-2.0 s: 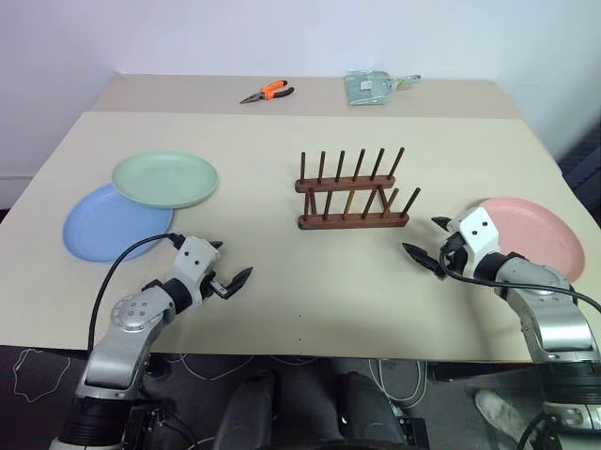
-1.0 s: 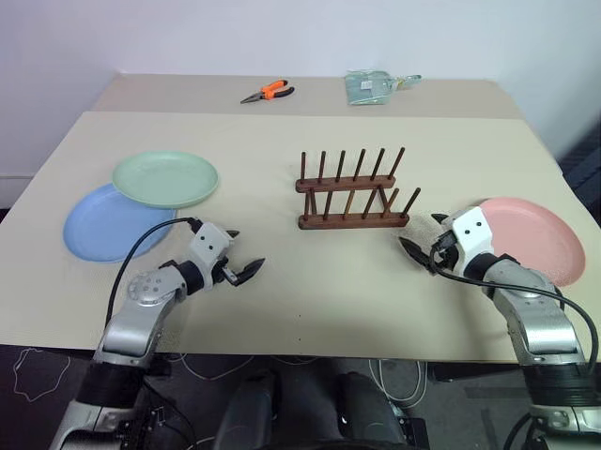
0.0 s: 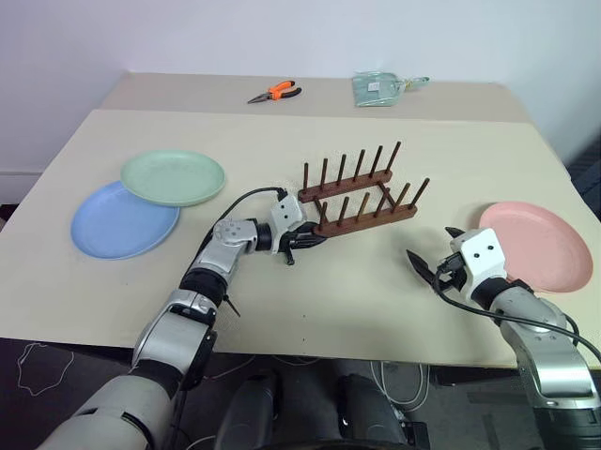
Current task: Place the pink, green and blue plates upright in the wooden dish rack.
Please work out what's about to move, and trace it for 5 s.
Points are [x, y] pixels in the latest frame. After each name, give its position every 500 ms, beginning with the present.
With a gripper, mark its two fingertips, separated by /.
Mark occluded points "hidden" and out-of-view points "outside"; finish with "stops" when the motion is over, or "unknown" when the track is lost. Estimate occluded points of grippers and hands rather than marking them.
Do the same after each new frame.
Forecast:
wooden dish rack: [359, 195] [370, 242] [370, 242] [372, 223] [372, 199] [374, 199] [372, 197] [377, 197] [375, 196] stops
pink plate: [535, 247] [532, 245] [532, 245] [534, 248] [532, 248] [534, 248] [539, 230] [439, 112] [439, 133] [439, 166] [432, 166]
left gripper: [320, 225]/[328, 238] [311, 248]/[316, 285] [308, 292]/[310, 298] [319, 265]/[322, 272] [315, 232]/[318, 235] [325, 255]/[329, 261] [328, 257]/[332, 262] [323, 249]/[327, 255] [323, 251]/[327, 258] [309, 239]/[332, 272] [133, 169]/[156, 150]
right gripper: [406, 248]/[444, 228] [438, 274]/[476, 251] [423, 296]/[425, 291] [407, 273]/[410, 268] [401, 246]/[404, 242] [493, 269]/[500, 255] [507, 241]/[512, 232] [435, 118]/[441, 116] [441, 125]/[448, 123] [457, 115]/[485, 112] [344, 159]/[375, 95]

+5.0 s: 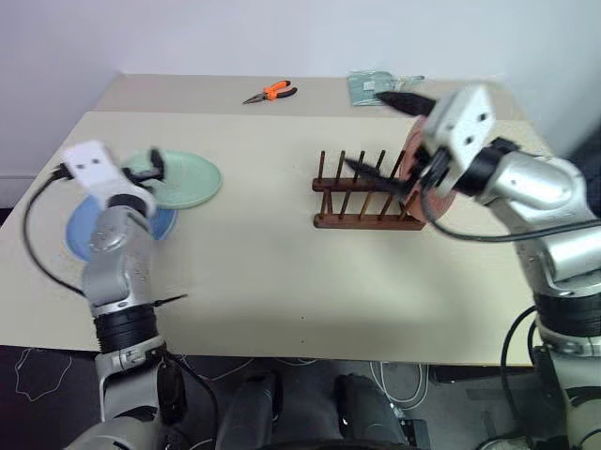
green plate: [169, 179] [173, 176] [218, 163] [269, 148] [320, 134] [370, 92] [397, 122] [391, 146] [387, 161] stops
blue plate: [121, 221] [124, 218] [123, 218] [122, 217] [122, 217] [122, 218] [117, 221] [116, 221] [117, 220] [123, 216] [172, 170]
left gripper: [133, 169]/[156, 150] [162, 184]/[168, 191] [185, 153]/[191, 157] [208, 111]/[216, 112] [232, 68]/[240, 67] [225, 162]/[258, 173] [285, 212]/[311, 237] [284, 212]/[312, 237] [198, 215]/[224, 231] [94, 228]/[106, 233] [143, 189]/[147, 195]
right gripper: [344, 159]/[375, 95] [302, 210]/[324, 157] [311, 200]/[325, 160] [321, 186]/[326, 161] [331, 172]/[328, 163] [361, 131]/[379, 127] [378, 140]/[392, 140] [368, 142]/[396, 131] [332, 153]/[369, 113] [288, 195]/[308, 136] [280, 206]/[295, 150]

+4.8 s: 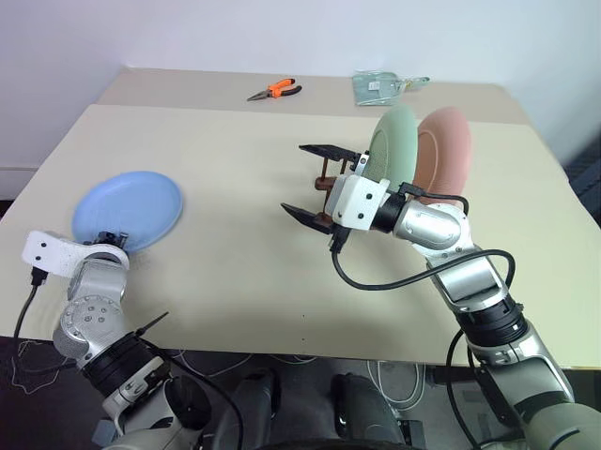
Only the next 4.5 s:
pink plate: [439, 165] [433, 163] [427, 161] [427, 161] [427, 161] [424, 160] [424, 160] [427, 161] stops
green plate: [392, 163] [387, 161] [382, 160] [382, 160] [382, 160] [379, 159] [379, 159] [381, 160] stops
blue plate: [128, 213] [239, 105] [299, 114] [307, 97] [315, 79] [324, 123] [330, 145] [335, 159] stops
left gripper: [114, 233]/[117, 241] [186, 122]/[192, 127] [239, 127]/[246, 130] [218, 159]/[235, 163] [197, 191]/[224, 196] [229, 209]/[256, 222] [248, 216]/[278, 237] [260, 220]/[292, 246] [253, 219]/[285, 244] [239, 219]/[272, 244]
right gripper: [281, 203]/[299, 146] [278, 210]/[288, 155] [287, 179]/[288, 157] [296, 139]/[302, 128] [305, 99]/[316, 98] [311, 112]/[331, 116] [311, 114]/[343, 121] [326, 101]/[373, 89] [392, 133]/[445, 100] [449, 222]/[490, 206]

